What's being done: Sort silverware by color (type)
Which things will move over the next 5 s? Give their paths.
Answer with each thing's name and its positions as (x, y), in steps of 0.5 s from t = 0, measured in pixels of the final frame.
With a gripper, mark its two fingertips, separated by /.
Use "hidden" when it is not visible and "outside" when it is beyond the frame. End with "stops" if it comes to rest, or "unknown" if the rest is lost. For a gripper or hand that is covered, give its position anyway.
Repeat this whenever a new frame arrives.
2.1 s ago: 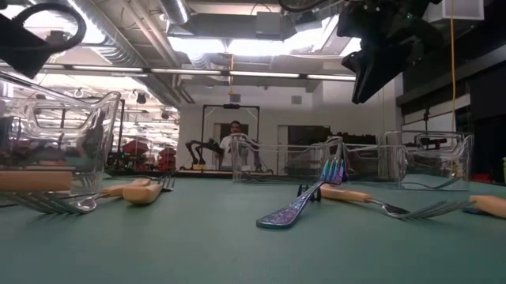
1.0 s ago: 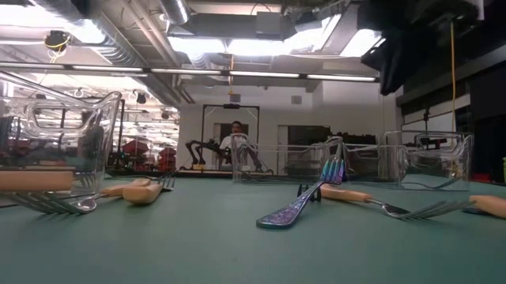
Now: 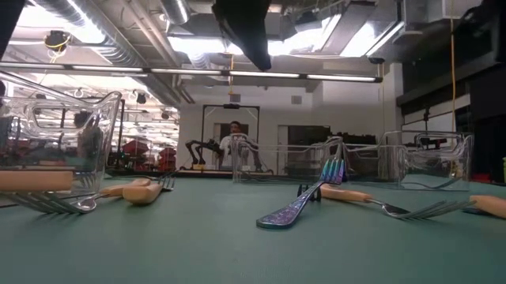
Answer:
iridescent fork: (490, 211) (490, 211) (490, 211) (490, 211) (491, 211) (492, 211) (493, 211) (492, 210) hidden (407, 87) (385, 93)
robot's left gripper: (265, 69)/(266, 68) (265, 71)/(266, 70) (265, 71)/(266, 70) (265, 71)/(266, 70) (265, 71)/(266, 70) (265, 70)/(266, 70) (264, 70)/(265, 69) (231, 77)/(231, 77) (207, 83)/(207, 83) (229, 78)/(229, 78) (244, 75)/(244, 75)
robot's right gripper: outside outside outside outside outside outside outside outside (493, 126)/(493, 126) (397, 81)/(397, 81) (370, 87)/(370, 87)

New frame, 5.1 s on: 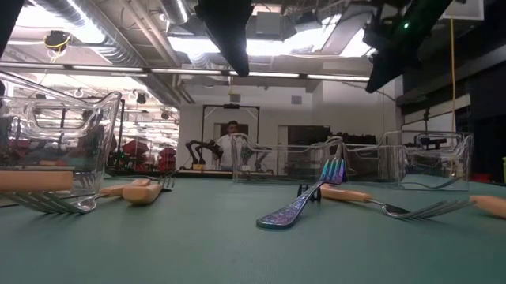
iridescent fork: (381, 94) (391, 120) (394, 135) (395, 148) (395, 162) (397, 174) (400, 185) stops
robot's left gripper: (244, 76)/(244, 75) (247, 79)/(248, 79) (248, 81)/(249, 81) (248, 81)/(249, 81) (248, 81)/(249, 81) (248, 81)/(249, 81) (248, 81)/(249, 81) (241, 94)/(242, 94) (206, 91)/(207, 91) (173, 82)/(174, 82) (129, 119)/(130, 119)
robot's right gripper: (370, 92)/(370, 92) (382, 122)/(382, 122) (390, 133)/(390, 133) (392, 148)/(392, 148) (395, 163)/(395, 163) (396, 169)/(397, 169) (395, 169)/(398, 168) (395, 169)/(398, 168) (392, 152)/(396, 151) (384, 123)/(387, 123) (359, 105)/(361, 106)

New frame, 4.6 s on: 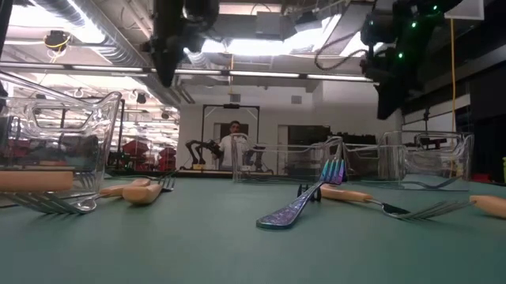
black fork: (112, 175) (112, 175) (112, 175) (112, 175) (112, 175) (112, 175) (109, 175) (107, 173) (128, 147) (186, 90) (238, 46)
robot's left gripper: (166, 87)/(167, 87) (124, 129)/(125, 130) (88, 158)/(90, 158) (81, 172)/(85, 174) (84, 175)/(91, 178) (85, 178)/(89, 180) (91, 177)/(91, 177) (94, 177)/(94, 177) (133, 144)/(134, 143) (205, 79)/(206, 79) (241, 10)/(241, 9)
robot's right gripper: (380, 118)/(383, 118) (356, 103)/(358, 104) (352, 98)/(353, 99) (351, 97)/(352, 98) (351, 97)/(353, 99) (351, 97)/(353, 99) (351, 97)/(353, 99) (351, 97)/(353, 98) (346, 94)/(348, 96) (315, 64)/(317, 67) (299, 31)/(300, 37)

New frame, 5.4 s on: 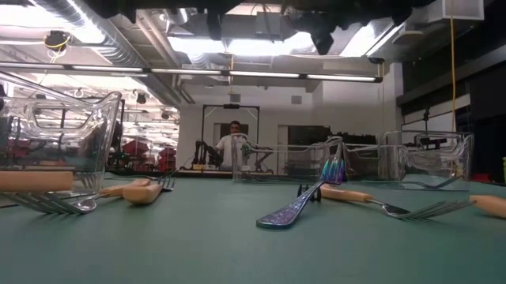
black fork: (266, 25) (280, 21) (280, 19) (281, 19) (280, 19) (279, 19) (278, 16) (275, 12) (276, 25) (281, 81) (280, 127)
robot's left gripper: outside outside outside outside outside outside outside (267, 31)/(269, 25) (247, 83)/(248, 78) stops
robot's right gripper: (295, 6)/(289, 22) outside/(277, 14) outside/(272, 10) outside/(275, 5) (277, 2)/(277, 2) (274, 7)/(274, 7) (273, 10)/(273, 10) (291, 22)/(291, 22) (295, 24)/(295, 24) (291, 76)/(291, 76) (295, 135)/(295, 135)

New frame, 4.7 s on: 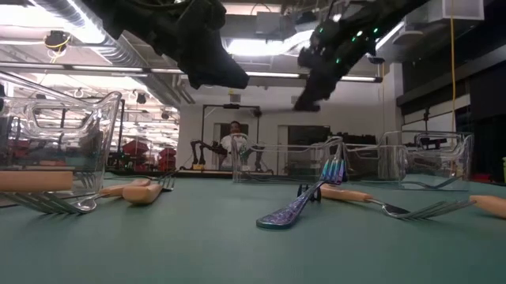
black fork: (282, 110) (279, 138) (275, 165) (274, 170) stops
robot's left gripper: (246, 84)/(248, 80) (246, 84)/(248, 80) (246, 84)/(248, 80) (246, 84)/(248, 80) (246, 84)/(248, 80) (246, 84)/(248, 79) (245, 69)/(247, 62) (236, 62)/(239, 56) (234, 71)/(237, 65) (224, 85)/(227, 80) (225, 80)/(227, 74)
robot's right gripper: (295, 107)/(295, 107) (296, 146)/(296, 146) (300, 166)/(300, 166) (301, 168)/(301, 168) (301, 168)/(301, 168) (300, 167)/(302, 168) (301, 167)/(302, 167) (299, 139)/(300, 140) (300, 91)/(300, 94) (307, 60)/(300, 65) (314, 37)/(317, 50)

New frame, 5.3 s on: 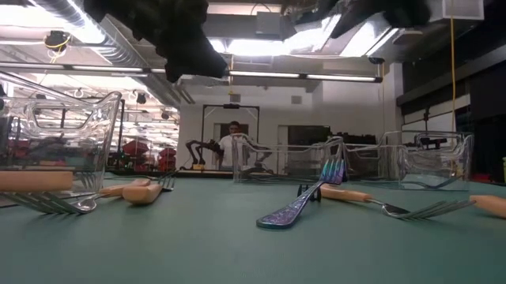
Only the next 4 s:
iridescent fork: (304, 197) (304, 197) (303, 197) (298, 198) (294, 198) (294, 198) (301, 197) (329, 186) (336, 141)
robot's right gripper: (318, 23)/(331, 38) (326, 113)/(345, 122) (311, 138)/(332, 148) (304, 167)/(326, 177) (295, 187)/(317, 197) (293, 186)/(315, 197) (293, 189)/(310, 196) (297, 191)/(298, 191) (299, 154)/(300, 154)

